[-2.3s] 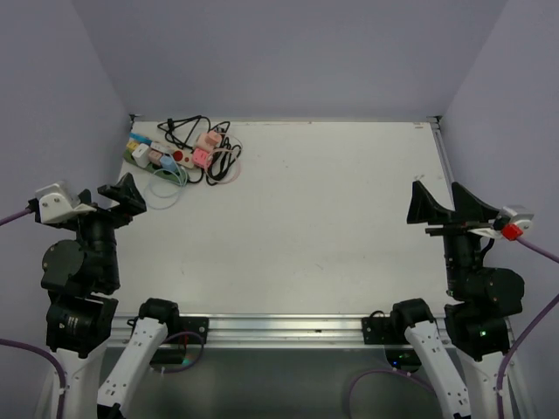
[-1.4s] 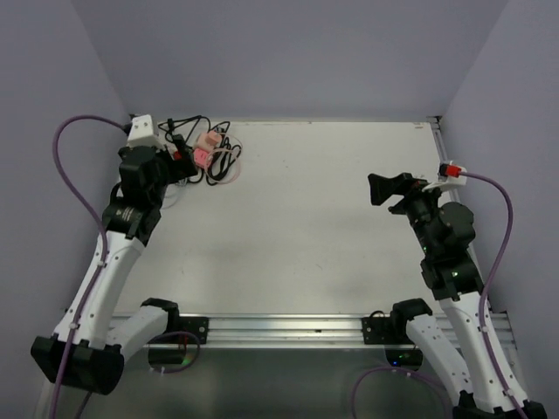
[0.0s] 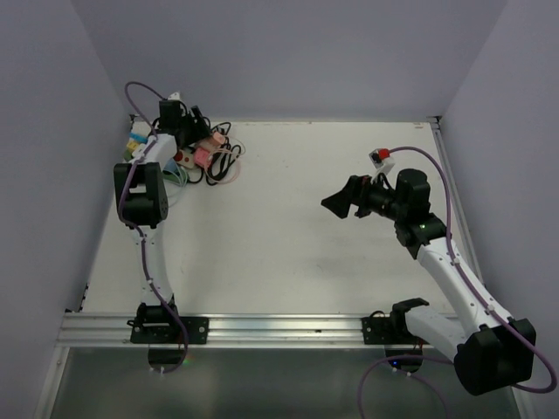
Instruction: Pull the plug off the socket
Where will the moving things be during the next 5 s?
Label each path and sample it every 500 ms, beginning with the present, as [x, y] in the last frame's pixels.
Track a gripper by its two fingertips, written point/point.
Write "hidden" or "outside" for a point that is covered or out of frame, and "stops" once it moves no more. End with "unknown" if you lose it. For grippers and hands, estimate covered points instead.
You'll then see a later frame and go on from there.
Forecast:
peach cube socket: [208, 143] [214, 148] [221, 154] [226, 157] [226, 144] [238, 124] [253, 128] [266, 157] [279, 185] [282, 192] [281, 192]
pink plug adapter: [203, 157] [209, 162] [215, 168] [221, 172] [222, 160] [231, 143] [244, 149] [256, 176] [269, 202] [273, 208] [274, 208]
peach charger with pink cable: [218, 140] [224, 146] [231, 154] [238, 158] [239, 145] [252, 126] [267, 133] [279, 162] [290, 191] [293, 197] [293, 196]
beige power strip with red sockets: [168, 152] [171, 153] [175, 155] stops
blue plug adapter: [141, 139] [144, 140] [148, 141] stops
robot's left gripper: [196, 139]/[212, 132] [203, 148]/[218, 141] [214, 158]/[232, 150] [216, 157]/[233, 151] [217, 147]/[234, 142] [221, 116]/[241, 113] [252, 99]/[273, 102] [269, 167]/[287, 170] [276, 184]/[293, 188] stops
robot's right gripper: [323, 201]/[342, 196] [323, 202]/[342, 196] [322, 203]/[341, 197] [322, 203]/[341, 197] [322, 203]/[341, 197] [323, 203]/[342, 196] [328, 200]/[349, 192] [327, 197]/[349, 190] [302, 202]/[321, 204] [288, 198]/[303, 202] [290, 201]/[299, 203]

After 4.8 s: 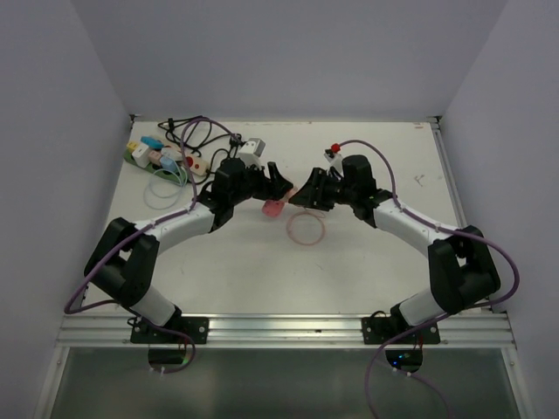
peach cube socket: [281, 191] [281, 194] [284, 196] [284, 200] [280, 213] [281, 211] [282, 209] [284, 208] [285, 206] [285, 205] [265, 199]
pink plug adapter: [273, 208] [275, 211] [278, 215] [282, 219] [288, 234] [291, 232] [293, 230] [290, 228] [288, 227] [287, 226] [268, 219]
peach charger with pink cable: [293, 196] [294, 198] [296, 200] [296, 202] [295, 212] [296, 210] [296, 209] [296, 206] stops
robot's left gripper: [275, 182]/[292, 185] [273, 184]/[291, 186] [274, 189]/[292, 188] [275, 188]/[292, 187] [250, 176]/[250, 176] [250, 182]/[272, 184] [262, 208]/[280, 214] [274, 212]/[290, 217] [279, 209]/[293, 212] [280, 209]/[292, 212] [253, 205]/[267, 203]
robot's right gripper: [290, 201]/[298, 203] [291, 203]/[300, 205] [294, 206]/[302, 208] [296, 205]/[304, 207] [298, 216]/[306, 217] [298, 214]/[307, 214] [298, 210]/[307, 209] [297, 208]/[306, 206] [295, 207]/[304, 205] [296, 207]/[305, 206] [300, 209]/[309, 207]

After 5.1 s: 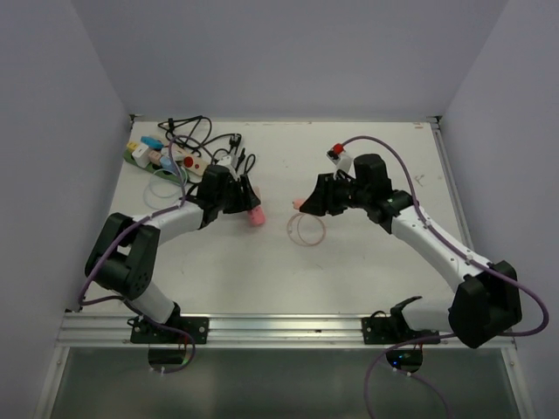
peach cube socket: [252, 196] [248, 179] [251, 175] [262, 176] [272, 178] [281, 176] [281, 175] [281, 174] [282, 176] [272, 168] [252, 158]
pink plug adapter: [256, 215] [253, 199] [257, 196] [267, 197] [276, 199] [282, 197] [283, 196] [283, 195] [287, 196] [289, 204] [301, 225]
peach charger with pink cable: [300, 204] [298, 221] [303, 220] [328, 212] [342, 207] hidden hidden hidden hidden hidden hidden
robot's left gripper: [245, 204]/[260, 202] [240, 188]/[256, 185] [244, 184]/[258, 182] [253, 180]/[266, 179] [266, 187]/[279, 185] [275, 186]/[288, 185] [276, 184]/[288, 182] [273, 183]/[286, 177] [275, 186]/[287, 179] [267, 179]/[280, 170] [244, 163]/[258, 155]
robot's right gripper: [302, 208]/[311, 206] [297, 222]/[307, 219] [299, 225]/[310, 222] [326, 215]/[347, 217] [296, 206]/[320, 200] [274, 206]/[297, 197] [275, 205]/[291, 198] [276, 205]/[291, 198] [279, 208]/[295, 202] [278, 212]/[295, 206] [293, 233]/[311, 227]

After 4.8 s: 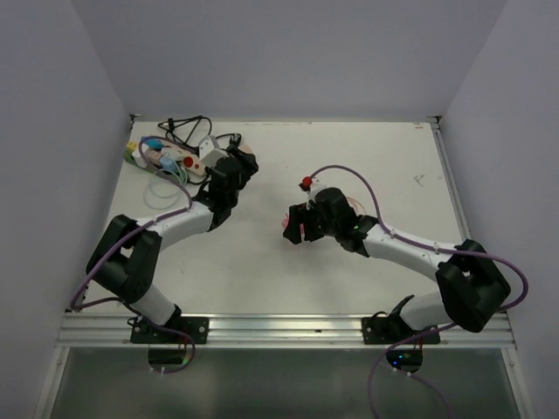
peach cube socket: [245, 155] [268, 165] [286, 175] [306, 167] [312, 169] [312, 181] stops
pink plug adapter: [293, 223] [316, 229] [327, 222] stops
robot's left gripper: [239, 165]/[252, 155] [262, 172]/[277, 169] [278, 181]/[293, 181] [299, 168]/[313, 170] [303, 168]/[320, 172] [302, 174]/[319, 178] [309, 171]/[326, 176] [293, 154]/[318, 158] [207, 149]/[232, 139] [180, 162]/[198, 151] [190, 164]/[207, 152]
robot's right gripper: [285, 233]/[302, 227] [308, 229]/[328, 225] [313, 221]/[341, 219] [319, 214]/[348, 212] [323, 221]/[351, 219] [323, 223]/[352, 221] [323, 222]/[352, 221] [323, 221]/[351, 218] [319, 215]/[347, 209] [315, 218]/[342, 211] [314, 217]/[341, 210]

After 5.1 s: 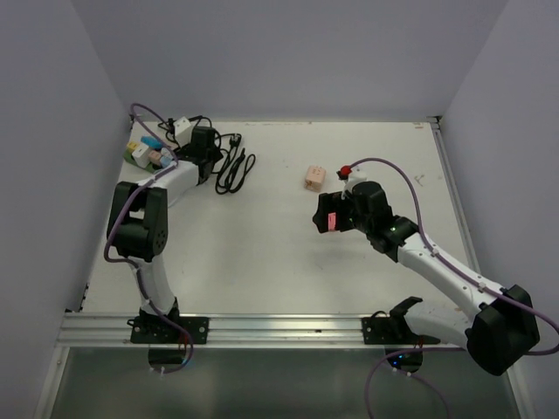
beige power strip with red sockets: [179, 156] [179, 156] [179, 154] [181, 148] [192, 138] hidden [257, 199] [269, 212] [279, 221] stops
blue plug adapter: [152, 142] [152, 142] [153, 139] [159, 130] [183, 113] hidden [275, 173] [281, 183] [299, 203] [309, 213] [309, 213]
white plug adapter: [173, 154] [173, 153] [173, 152] hidden hidden hidden [261, 183] [267, 201] [284, 223] [293, 233] [293, 233]
robot's left gripper: [194, 166]/[211, 154] [191, 171]/[207, 158] [191, 171]/[204, 159] [188, 164]/[200, 154] [189, 134]/[202, 130] [218, 155]/[233, 154] [245, 205]/[258, 209] [250, 232]/[262, 236] [255, 233]/[275, 241] [257, 232]/[275, 240] [272, 207]/[291, 215]
robot's right gripper: [314, 218]/[340, 211] [313, 219]/[340, 212] [313, 221]/[339, 213] [312, 222]/[338, 215] [312, 222]/[338, 215] [312, 221]/[338, 214] [312, 220]/[338, 214] [309, 220]/[335, 215] [307, 222]/[332, 217] [299, 205]/[324, 206] [303, 212]/[328, 213]

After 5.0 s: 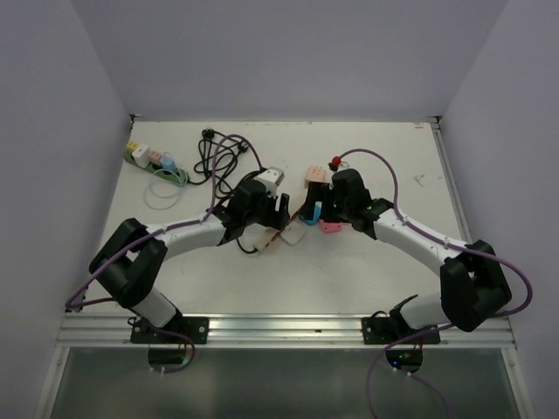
beige power strip with red sockets: [282, 223] [282, 223] [282, 222] [280, 220] [273, 206] [275, 208] [278, 208] [282, 209] [248, 190] [248, 188] [255, 189]
blue plug adapter: [309, 213] [309, 213] [310, 212] [309, 210] [298, 188] [300, 189] [300, 188] [302, 189] [312, 191] [345, 203] [367, 223]
white plug adapter: [293, 233] [293, 233] [292, 233] [292, 231] [284, 216] [286, 218] [288, 218] [292, 219] [265, 195] [266, 194] [271, 196]
robot's left gripper: [270, 209]/[289, 217] [285, 203]/[301, 212] [284, 209]/[297, 218] [289, 210]/[296, 214] [278, 194]/[286, 197] [281, 195]/[289, 199] [280, 195]/[288, 197] [282, 195]/[290, 197] [245, 179]/[253, 178] [249, 175]/[257, 175] [256, 176]/[265, 176]
robot's right gripper: [302, 212]/[327, 213] [316, 215]/[342, 218] [320, 219]/[346, 223] [318, 220]/[344, 223] [302, 202]/[323, 206] [293, 187]/[309, 191] [295, 189]/[299, 190] [298, 191]/[302, 191] [307, 193]/[310, 193] [342, 203]/[345, 205] [361, 215]/[370, 225]

